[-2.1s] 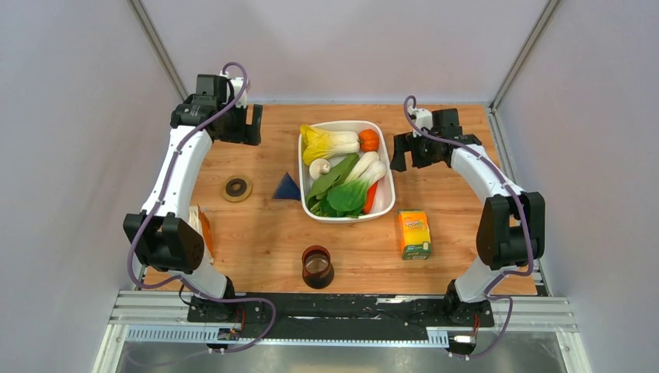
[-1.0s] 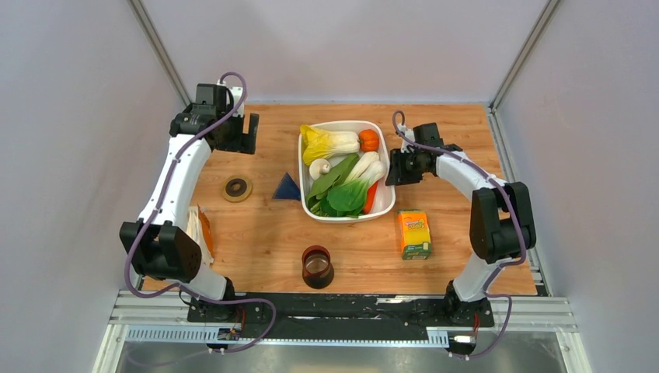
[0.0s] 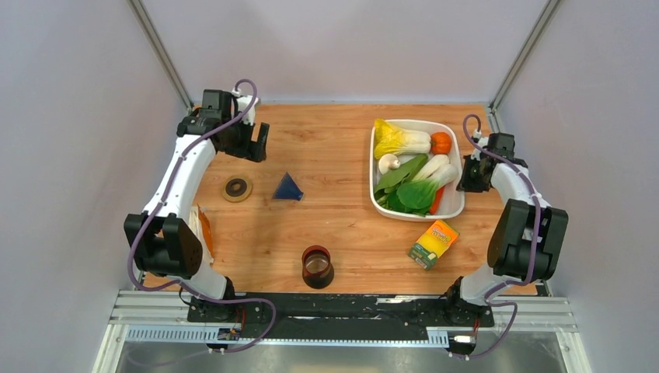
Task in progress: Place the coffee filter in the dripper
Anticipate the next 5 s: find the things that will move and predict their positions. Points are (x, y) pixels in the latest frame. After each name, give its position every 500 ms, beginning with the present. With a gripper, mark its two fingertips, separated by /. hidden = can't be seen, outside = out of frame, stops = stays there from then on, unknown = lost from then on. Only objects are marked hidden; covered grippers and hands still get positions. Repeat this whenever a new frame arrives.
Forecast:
brown glass carafe: (317, 267) (317, 267) (317, 267) (317, 267) (317, 267) (316, 265) (313, 248) (312, 245) (312, 245) (312, 245) (336, 223)
robot's left gripper: (240, 151)/(264, 157) (268, 188)/(278, 209) (255, 175)/(271, 192) (243, 169)/(263, 183) (242, 170)/(262, 184) (242, 170)/(262, 184) (243, 165)/(263, 179) (249, 178)/(264, 195) (268, 213)/(276, 234) (294, 231)/(298, 250) (318, 201)/(323, 215)
robot's right gripper: (460, 189)/(460, 189) (455, 190)/(483, 189) (375, 229)/(374, 197) (343, 269)/(326, 242) (326, 274)/(307, 248) (324, 272)/(308, 251) (325, 244)/(317, 223) (335, 226)/(332, 199) (328, 249)/(319, 221) (349, 237)/(346, 208) (365, 239)/(365, 210)

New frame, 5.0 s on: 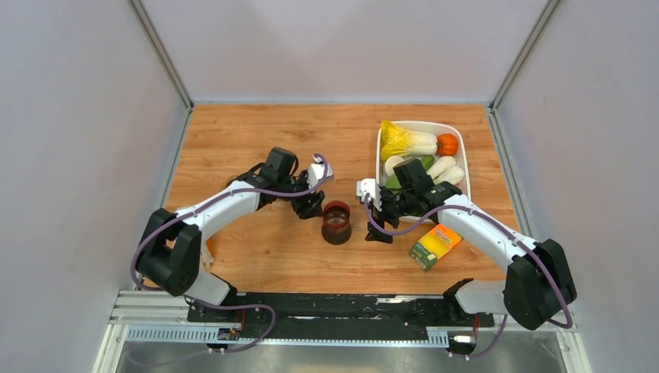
brown glass carafe: (336, 223) (336, 220) (334, 218) (332, 207) (331, 195) stops
robot's left gripper: (319, 201)/(324, 214) (299, 182)/(310, 197) (280, 189)/(295, 202) (275, 188)/(291, 196) (239, 160)/(260, 163) (214, 176)/(229, 179) (225, 184)/(233, 185) (233, 182)/(235, 183) (236, 187)/(238, 188) (239, 189)/(244, 190) (241, 181)/(246, 182)
robot's right gripper: (365, 239)/(365, 210) (361, 234)/(363, 205) (336, 228)/(342, 202) (324, 205)/(341, 187) (332, 198)/(347, 175) (340, 199)/(354, 176) (343, 193)/(358, 170) (343, 194)/(358, 171) (343, 194)/(359, 171) (341, 192)/(356, 169) (333, 190)/(346, 167)

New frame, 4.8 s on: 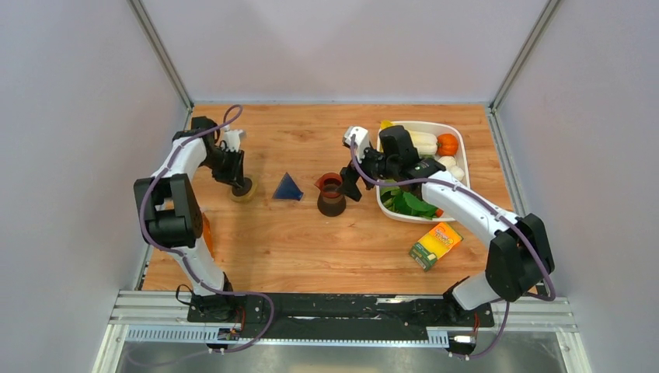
wooden ring holder: (242, 188) (249, 171) (258, 160) (263, 159) (280, 139) (289, 141) (296, 143) (299, 144) (303, 145) (313, 156) (326, 176)
robot's left gripper: (239, 186)/(244, 186) (248, 169)/(252, 169) (255, 158)/(260, 158) (256, 159)/(264, 160) (235, 141)/(252, 142) (249, 128)/(257, 122) (272, 144)/(278, 135) (282, 142)/(284, 140) (290, 142)/(290, 142) (299, 154)/(299, 154) (314, 173)/(314, 173)
robot's right gripper: (337, 191)/(351, 168) (315, 176)/(327, 158) (273, 158)/(286, 153) (267, 161)/(268, 161) (284, 142)/(285, 141) (300, 133)/(301, 130) (303, 147)/(304, 144) (305, 145)/(305, 143) (311, 151)/(312, 143) (363, 157)/(372, 127) (390, 174)/(407, 145)

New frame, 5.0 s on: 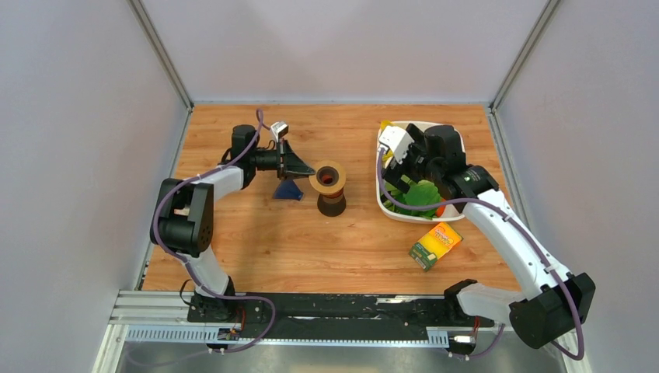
robot's left gripper: (315, 172)/(315, 172) (318, 174)/(318, 174) (319, 175)/(319, 175) (316, 178)/(319, 175) (312, 179)/(318, 174) (304, 173)/(304, 173) (311, 180)/(311, 180) (312, 180)/(314, 180) (263, 168)/(278, 170) (276, 188)/(284, 191) (274, 180)/(274, 180)
robot's right gripper: (390, 175)/(407, 146) (387, 178)/(405, 150) (384, 179)/(402, 151) (383, 179)/(400, 152) (381, 180)/(399, 152) (381, 180)/(398, 153) (380, 180)/(398, 153) (381, 181)/(398, 153) (380, 181)/(397, 154) (369, 166)/(392, 146) (359, 146)/(384, 132)

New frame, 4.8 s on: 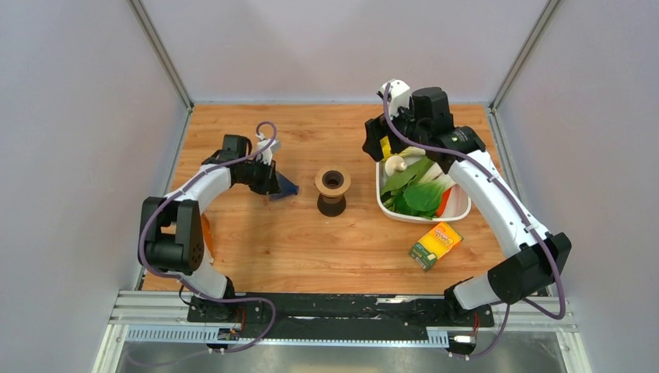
blue ribbed cone dripper: (282, 186) hidden hidden hidden hidden (336, 157) (336, 153) (337, 150) (333, 154) (332, 165) (335, 168)
robot's left gripper: (281, 191)/(281, 191) (296, 159)/(296, 159) (317, 180)/(317, 180) (321, 174)/(321, 174) (324, 174)/(324, 174) (326, 169)/(326, 169) (329, 160)/(321, 172) (301, 158)/(308, 184) (294, 142)/(308, 145) (308, 157)/(321, 160) (318, 160)/(327, 162)
robot's right gripper: (364, 148)/(389, 132) (358, 141)/(383, 131) (385, 142)/(409, 141) (374, 143)/(391, 143) (344, 153)/(358, 146) (345, 153)/(353, 149) (346, 153)/(346, 152) (349, 146)/(349, 146) (344, 151)/(344, 151) (344, 157)/(344, 157) (347, 164)/(347, 164)

